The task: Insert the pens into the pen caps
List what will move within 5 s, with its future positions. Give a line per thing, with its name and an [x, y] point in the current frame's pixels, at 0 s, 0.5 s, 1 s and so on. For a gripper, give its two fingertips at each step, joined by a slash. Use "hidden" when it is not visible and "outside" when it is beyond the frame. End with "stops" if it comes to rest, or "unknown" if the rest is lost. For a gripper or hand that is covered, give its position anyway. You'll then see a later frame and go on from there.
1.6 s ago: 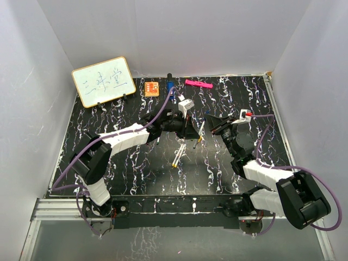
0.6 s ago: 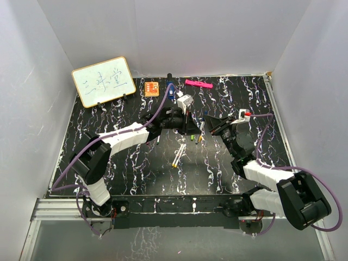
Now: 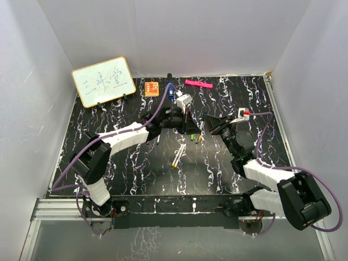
white pen with blue tip: [200, 130] [198, 126] [196, 119] [189, 96] [185, 105] [183, 117] [185, 119] stops
blue pen cap: [204, 114] [202, 110] [198, 103] [188, 81] [186, 92] [185, 104] [189, 106] [189, 105] [189, 105] hidden hidden
robot's left gripper: [200, 130]/[200, 130] [199, 123]/[199, 123] [197, 121]/[197, 121] [191, 95]/[191, 95] [182, 106]/[182, 106] [184, 118]/[184, 118] stops
robot's right gripper: [204, 115]/[204, 115] [201, 109]/[202, 109] [198, 108]/[199, 108] [190, 129]/[190, 129] [190, 115]/[205, 116] [190, 101]/[202, 101] [188, 105]/[195, 105] [186, 108]/[191, 108] [187, 105]/[189, 105] [187, 105]/[188, 105] [184, 105]/[184, 105]

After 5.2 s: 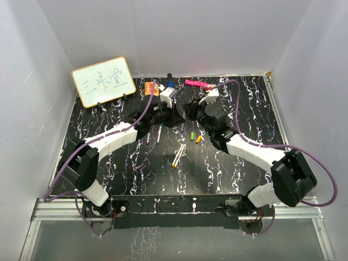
white pen with blue tip: [183, 120] [182, 120] [175, 122] [169, 127] [167, 132] [167, 134] [167, 134] [167, 134] hidden hidden hidden
robot's left gripper: [184, 118]/[184, 118] [183, 118]/[183, 118] [175, 122]/[175, 122] [170, 127]/[171, 127] [167, 133]/[167, 133] [166, 134]/[168, 135] [167, 132]/[169, 132] [173, 135]/[175, 135] [170, 151]/[173, 152] [172, 153]/[175, 154] [174, 155]/[177, 156]
robot's right gripper: [183, 105]/[184, 105] [183, 105]/[184, 105] [174, 106]/[188, 105] [188, 97]/[204, 97] [189, 104]/[205, 105] [189, 108]/[205, 109] [192, 108]/[210, 111] [212, 110]/[227, 117] [214, 112]/[223, 116] stops

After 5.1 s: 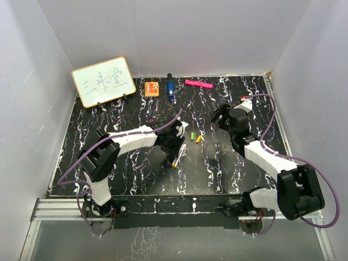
white pen with light green tip: [177, 155] [177, 154] [177, 153] [176, 151] [173, 145] [173, 144] [171, 142] stops
robot's left gripper: [174, 155]/[177, 157] [174, 156]/[177, 158] [177, 154]/[177, 154] [177, 153]/[177, 153] [173, 147]/[173, 147] [173, 145]/[173, 145] [171, 143]/[171, 143] stops
robot's right gripper: [212, 113]/[223, 118] [212, 113]/[223, 118] [212, 113]/[223, 118] [213, 114]/[222, 118] [213, 121]/[221, 125] [211, 125]/[219, 128] [205, 130]/[211, 132] [195, 125]/[199, 126] [190, 131]/[194, 131] [189, 134]/[193, 134] [190, 135]/[194, 135]

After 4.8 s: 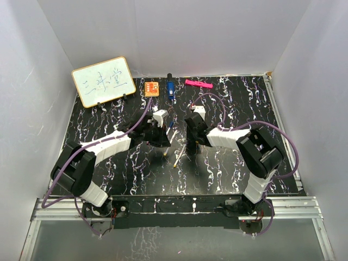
white pen with light green tip: [171, 143] [170, 142] [170, 142] [170, 143] [171, 144] [172, 144] [178, 143] [182, 143] [185, 142] [185, 140] [186, 137]
light green pen cap: hidden hidden hidden hidden hidden hidden [194, 127] [194, 123] [193, 119] stops
robot's left gripper: [170, 144]/[170, 144] [169, 144]/[170, 144] [170, 144]/[170, 144] [169, 146]/[169, 146] [170, 146]/[170, 146] [171, 146]/[171, 146] [179, 147]/[179, 147] [182, 146]/[182, 146] [185, 145]/[185, 145] [185, 143]/[185, 143] [185, 141]/[185, 141]
robot's right gripper: [189, 135]/[193, 135] [193, 136]/[194, 136] [193, 135]/[193, 135] [193, 126]/[193, 126] [195, 122]/[195, 122] [199, 121]/[199, 121] [195, 121]/[195, 121] [196, 118]/[196, 118] [197, 114]/[197, 114] [195, 115]/[195, 115] [194, 115]/[194, 115]

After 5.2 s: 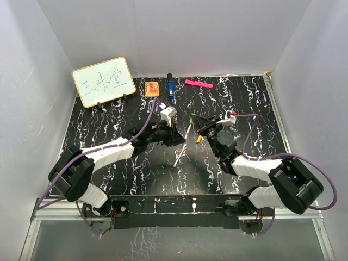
white pen with light green tip: [186, 136] [186, 135] [185, 134] [184, 132] [182, 131] [178, 131] [173, 131] [171, 132] [172, 135] [173, 136] hidden
light green pen cap: [191, 120] [190, 121] [189, 120] [187, 119] [184, 118] [180, 118] [176, 118] [175, 120] [177, 125] [178, 127] hidden
robot's left gripper: [185, 140]/[185, 140] [185, 138]/[185, 139] [186, 136]/[186, 136] [184, 132]/[185, 132] [181, 131]/[181, 131] [178, 130]/[179, 130] [174, 124]/[174, 124] [171, 133]/[172, 133] [172, 137]/[174, 137] [171, 133]/[177, 134] [172, 149]/[179, 152]
robot's right gripper: [194, 116]/[194, 116] [193, 116]/[193, 116] [191, 117]/[191, 117] [188, 116]/[189, 116] [184, 116]/[185, 116] [182, 116]/[182, 116] [176, 111]/[186, 112] [200, 102]/[211, 106] [205, 107]/[215, 111] [204, 109]/[218, 115] [211, 118]/[222, 124]

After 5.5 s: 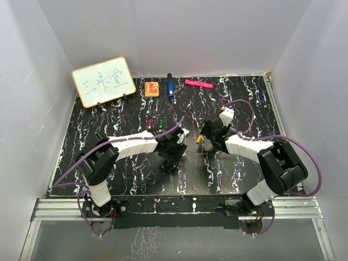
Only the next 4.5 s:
white pen with yellow tip: [179, 156] [178, 153] [178, 152] [174, 153] [169, 148] [168, 142] [166, 139] [166, 138] [181, 139] [195, 142]
yellow pen cap: [199, 139] [199, 139] [199, 139] hidden hidden hidden hidden hidden [207, 116] [206, 116]
robot's left gripper: [171, 160]/[178, 164] [175, 155]/[179, 157] [177, 154]/[178, 154] [176, 153]/[176, 153] [168, 146]/[168, 147] [167, 142]/[168, 142] [165, 139]/[165, 139] [165, 139]/[166, 139] [180, 140]/[180, 140] [196, 145]/[197, 145]
robot's right gripper: [206, 129]/[214, 133] [204, 131]/[212, 134] [204, 132]/[210, 135] [201, 134]/[207, 136] [196, 137]/[202, 138] [197, 136]/[200, 137] [195, 139]/[198, 140] [197, 139]/[198, 139] [209, 117]/[210, 118] [206, 116]/[207, 117]

